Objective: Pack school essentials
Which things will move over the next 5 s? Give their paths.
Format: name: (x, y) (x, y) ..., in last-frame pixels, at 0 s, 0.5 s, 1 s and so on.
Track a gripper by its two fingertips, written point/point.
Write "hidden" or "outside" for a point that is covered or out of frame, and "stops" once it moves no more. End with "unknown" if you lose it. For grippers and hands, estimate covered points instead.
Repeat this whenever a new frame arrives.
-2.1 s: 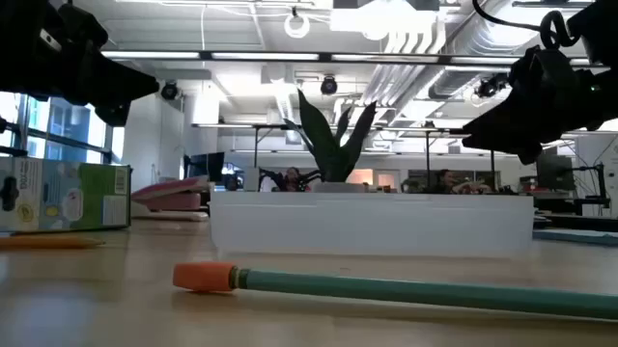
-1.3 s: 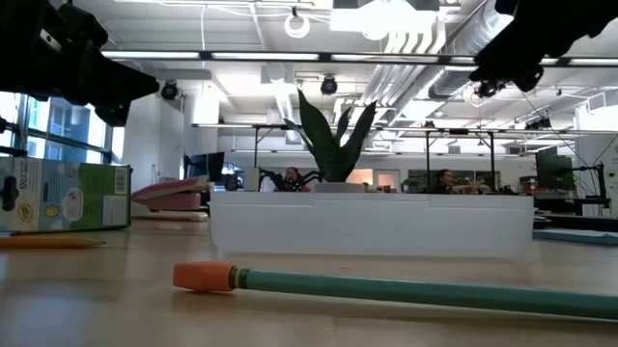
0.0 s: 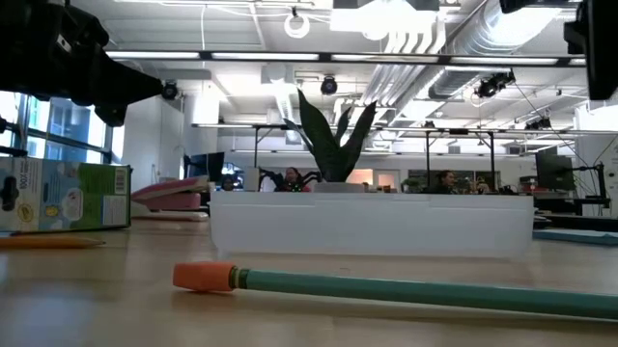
robot's left gripper: (161, 87)/(160, 84) (161, 87)/(160, 84) (162, 83)/(161, 81) (163, 63)/(161, 60) stops
robot's right gripper: (612, 85)/(606, 102) outside outside outside outside outside outside outside outside (444, 123)/(442, 125) (387, 168)/(385, 170)

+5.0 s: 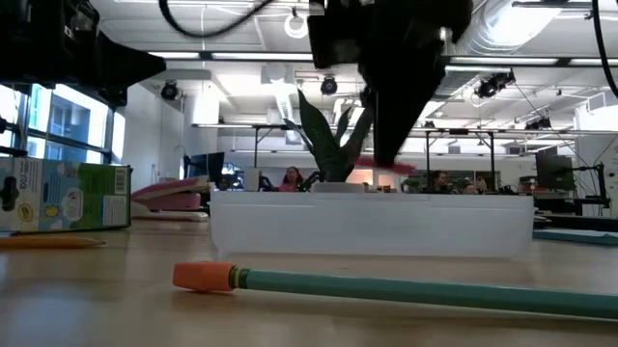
yellow-orange pencil with pink eraser cap: (43, 242) (43, 242) (43, 242) (43, 242) (43, 242) (43, 242) (43, 242) (43, 242) (47, 241) (79, 217) (147, 158)
robot's left gripper: (163, 63)/(162, 61) (164, 86)/(163, 85) (166, 78)/(163, 70) (166, 64)/(163, 55) (120, 113)/(111, 102) outside outside outside outside outside outside
robot's right gripper: (387, 168)/(385, 170) (418, 218)/(412, 218) (409, 195)/(400, 190) (396, 118)/(391, 117) (409, 73)/(408, 72) (412, 75)/(412, 75) (414, 76)/(414, 76) (415, 76)/(415, 76) (417, 76)/(416, 77) (431, 81)/(430, 82) (437, 83)/(435, 84)

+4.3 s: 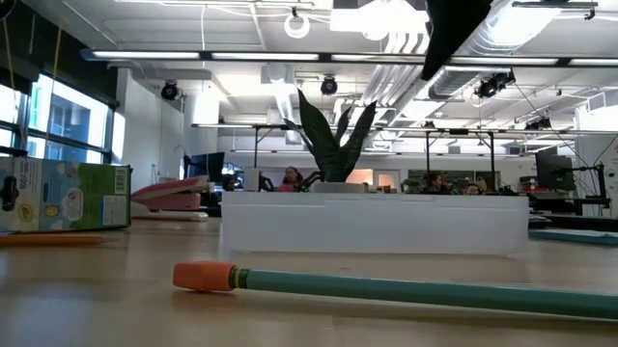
yellow-orange pencil with pink eraser cap: (51, 240) (120, 181) (189, 123) (244, 110) (289, 128) (335, 147) hidden hidden hidden hidden hidden
robot's left gripper: outside outside (26, 165)/(24, 165) (246, 101)/(246, 99) (278, 143)/(279, 141) (272, 183)/(273, 182) (272, 185)/(275, 179) (274, 170)/(276, 164) (224, 109)/(223, 103) (146, 123)/(142, 118) (133, 116)/(127, 111)
robot's right gripper: (427, 79)/(426, 81) (433, 81)/(432, 83) (436, 83)/(436, 84) (436, 82)/(436, 84) (435, 82)/(435, 84) (435, 82)/(435, 84) (435, 82)/(436, 84) (440, 77)/(439, 81) (434, 39)/(433, 52) (486, 27)/(482, 46) (607, 85)/(588, 92)

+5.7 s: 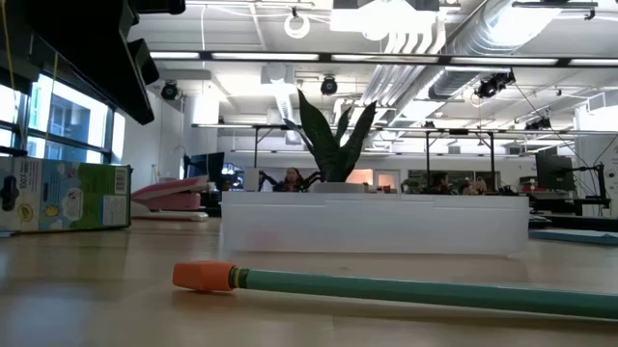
red pencil with orange eraser cap: hidden hidden hidden hidden hidden hidden hidden (576, 63) (464, 79) (378, 138) hidden
robot's left gripper: (161, 122)/(159, 117) (170, 124)/(168, 120) (170, 124)/(169, 120) (170, 124)/(169, 119) (170, 124)/(169, 120) (170, 124)/(169, 119) (152, 126)/(150, 120) (132, 130)/(129, 124) (132, 131)/(129, 125) (136, 133)/(126, 122) (172, 83)/(155, 59)
robot's right gripper: outside outside outside outside outside outside outside outside (396, 58)/(395, 60) (362, 141)/(362, 141) (367, 178)/(367, 179)

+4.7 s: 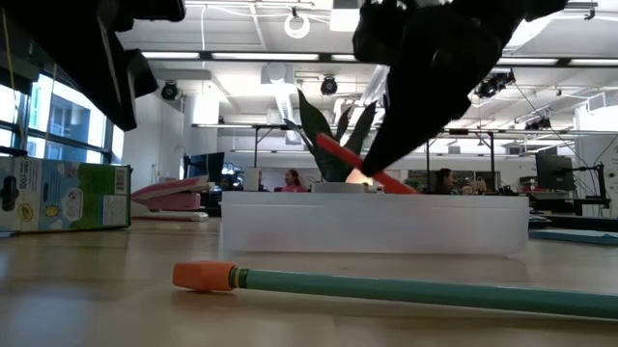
teal pencil with orange eraser cap: (415, 293) (415, 293) (415, 293) (415, 293) (415, 293) (414, 294) (415, 294) (446, 220) (396, 165) (346, 190) (350, 193)
robot's left gripper: (144, 128)/(132, 112) (177, 44)/(154, 14) (212, 59)/(187, 33) (228, 120)/(201, 99) (269, 217)/(249, 223) (258, 276)/(240, 291) (254, 283)/(253, 285) (317, 230)/(317, 231) (302, 160)/(303, 160) (267, 173)/(269, 173) (276, 175)/(280, 176)
robot's right gripper: (366, 172)/(366, 173) (368, 174)/(368, 177) (357, 112)/(359, 122) (354, 62)/(358, 74) (370, 69)/(372, 81) (376, 77)/(378, 88) (401, 78)/(402, 87) (438, 58)/(437, 67) (461, 76)/(459, 82) stops

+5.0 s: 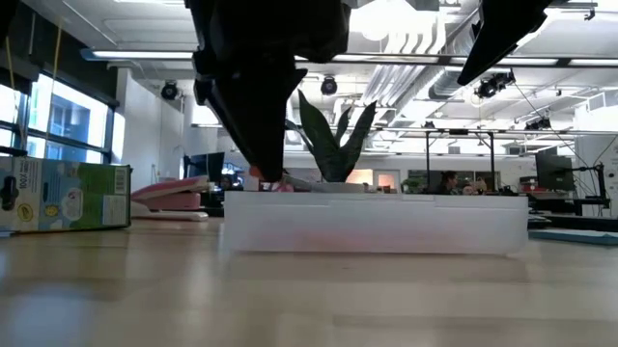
robot's left gripper: (276, 175)/(280, 176) (267, 182)/(273, 183) (219, 78)/(220, 70) (44, 13)/outside outside outside outside outside outside outside outside

